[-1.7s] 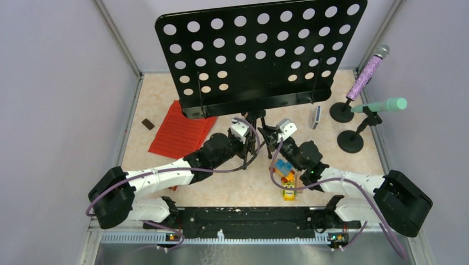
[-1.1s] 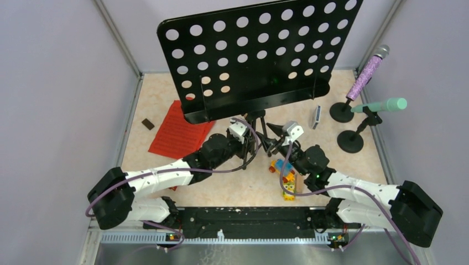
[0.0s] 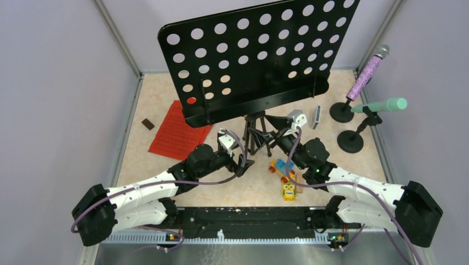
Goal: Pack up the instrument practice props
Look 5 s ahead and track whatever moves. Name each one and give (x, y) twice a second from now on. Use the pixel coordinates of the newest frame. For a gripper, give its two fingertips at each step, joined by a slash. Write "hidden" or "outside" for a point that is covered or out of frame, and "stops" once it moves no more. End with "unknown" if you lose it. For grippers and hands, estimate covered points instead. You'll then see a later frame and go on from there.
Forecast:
black perforated music stand: (256, 70) (256, 70) (262, 67) (269, 63) (262, 60) (260, 61) (267, 73) (271, 96) (268, 101) (277, 102) (268, 100)
robot's left gripper: (240, 145)/(254, 160) (241, 150)/(254, 166) (242, 151)/(255, 166) (239, 147)/(253, 161) (240, 147)/(253, 159) (244, 160)/(252, 165) (238, 167)/(246, 171) (241, 171)/(249, 173) (241, 171)/(249, 173) (246, 172)/(254, 173) (246, 169)/(254, 171)
robot's right gripper: (249, 127)/(265, 115) (241, 128)/(256, 115) (241, 123)/(252, 115) (240, 125)/(249, 119) (233, 134)/(241, 130) (233, 137)/(242, 134) (234, 137)/(243, 137) (243, 142)/(253, 144) (241, 143)/(251, 144) (249, 143)/(260, 145) (246, 141)/(257, 142)

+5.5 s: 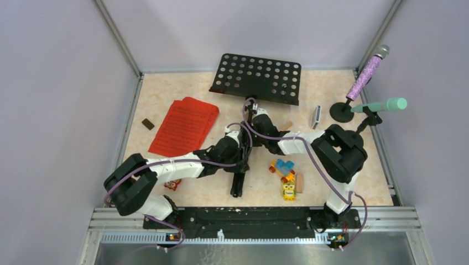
black perforated music stand: (254, 98) (273, 97) (275, 101) (285, 103) (286, 104) stops
robot's left gripper: (239, 167)/(247, 167) (245, 166)/(253, 168) (243, 166)/(251, 168) (240, 161)/(247, 164) (240, 160)/(248, 163) (235, 146)/(250, 149) (235, 139)/(252, 141) (209, 128)/(229, 130) (189, 143)/(210, 144) (192, 144)/(213, 148) (193, 144)/(213, 148)
robot's right gripper: (237, 139)/(247, 139) (247, 138)/(258, 139) (247, 139)/(263, 138) (260, 125)/(279, 121) (276, 126)/(296, 122) (286, 143)/(306, 141) (289, 150)/(308, 147) (291, 154)/(313, 152) (302, 145)/(324, 148) (334, 137)/(352, 148) (350, 127)/(367, 138)

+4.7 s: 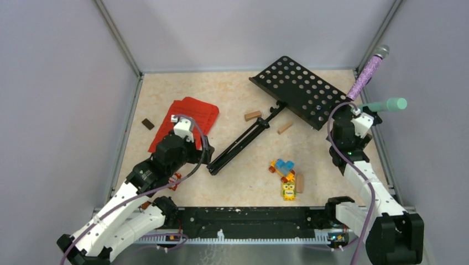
mint green microphone: (381, 106) (381, 106) (384, 96) (382, 96) (324, 77) (252, 123) (282, 130) (289, 121) (269, 128) (256, 136) (257, 136)
black round-base microphone stand: (357, 134) (357, 134) (358, 128) (353, 130) (304, 117) (252, 163) (276, 165) (282, 154) (265, 156) (253, 161) (254, 162)
blue and orange toy block car: (283, 170) (283, 170) (283, 170) (283, 170) (283, 170) (283, 170) (292, 166) (309, 146) (314, 139) stops
robot's right gripper: (339, 135)/(356, 145) (354, 125)/(371, 136) (363, 122)/(368, 124) (374, 124)/(380, 127) (314, 102)/(320, 102) (237, 154)/(241, 151) (273, 157)/(278, 155) (301, 133)/(307, 132) (253, 151)/(257, 148) (241, 155)/(256, 145) (261, 166)/(275, 151)

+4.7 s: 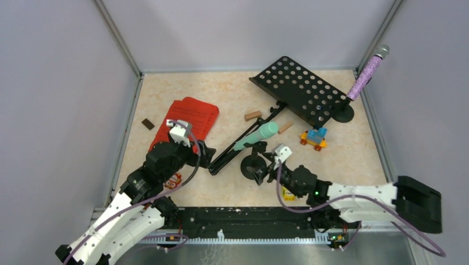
mint green microphone: (257, 136) (257, 136) (257, 136) (258, 135) (259, 133) (260, 136) (261, 136) (261, 136) (260, 136) (254, 131) (242, 119)
robot's left gripper: (194, 143)/(214, 149) (213, 137)/(227, 157) (240, 125)/(247, 149) (251, 120)/(255, 144) (260, 123)/(261, 137) (263, 128)/(263, 143) (268, 132)/(269, 141) (269, 133)/(269, 142) (269, 133)/(268, 142) (268, 134)/(268, 143) (246, 112)/(251, 119)
robot's right gripper: (247, 165)/(261, 153) (263, 172)/(276, 151) (270, 147)/(283, 129) (268, 157)/(278, 136) (268, 156)/(278, 135) (264, 153)/(273, 132) (264, 153)/(272, 132) (260, 151)/(266, 128) (261, 155)/(263, 139) (261, 148)/(262, 144) (266, 148)/(267, 143)

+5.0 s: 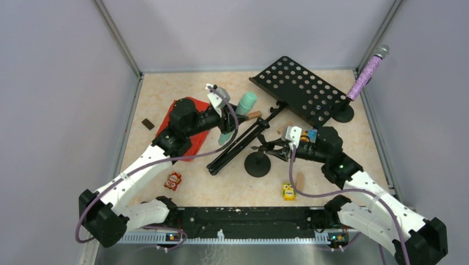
mint green microphone: (238, 117) (228, 133) (229, 140) (233, 142) stops
black round-base microphone stand: (258, 158) (263, 164) (265, 167) (268, 155) (267, 133) (252, 114) (239, 101) (233, 95) stops
robot's left gripper: (243, 110)/(248, 117) (229, 128)/(235, 130) (232, 133)/(240, 137) (228, 126)/(243, 132) (205, 116)/(224, 122) (189, 130)/(210, 135) (190, 136)/(210, 141) (190, 135)/(210, 142) (191, 136)/(211, 142) (192, 139)/(212, 144) (193, 141)/(213, 147)
robot's right gripper: (267, 148)/(268, 143) (270, 154)/(272, 148) (272, 157)/(274, 151) (275, 151)/(278, 145) (272, 114)/(276, 109) (247, 81)/(252, 77) (231, 78)/(235, 74) (228, 81)/(238, 74) (243, 83)/(259, 75) (296, 97)/(318, 98) (366, 69)/(387, 82)

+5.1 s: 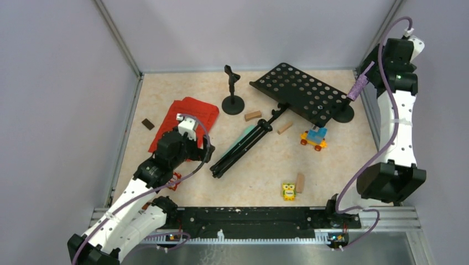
mint green microphone: (237, 143) (237, 143) (236, 143) (236, 142) (235, 142) (226, 136) (219, 133) (216, 132) (217, 132) (220, 134) (223, 136)
purple glitter microphone: (368, 72) (368, 72) (371, 72) (374, 72) (376, 70) (360, 59) (263, 104) (254, 142) (254, 149) stops
black round-base microphone stand: (344, 108) (344, 108) (348, 107) (353, 105) (356, 101) (341, 96) (261, 137) (260, 169) stops
robot's left gripper: (194, 141)/(214, 147) (197, 142)/(216, 149) (199, 143)/(217, 150) (199, 143)/(217, 150) (199, 143)/(217, 151) (199, 143)/(217, 151) (196, 139)/(215, 147) (196, 138)/(215, 146) (207, 142)/(221, 157) (217, 149)/(226, 168) (221, 147)/(230, 165)
robot's right gripper: (365, 69)/(385, 82) (359, 73)/(379, 84) (355, 77)/(374, 86) (360, 81)/(370, 86) (373, 70)/(385, 75) (355, 59)/(369, 62) (254, 114)/(262, 104) (251, 154)/(254, 142) (254, 161)/(256, 146) (253, 158)/(257, 136) (243, 153)/(245, 141)

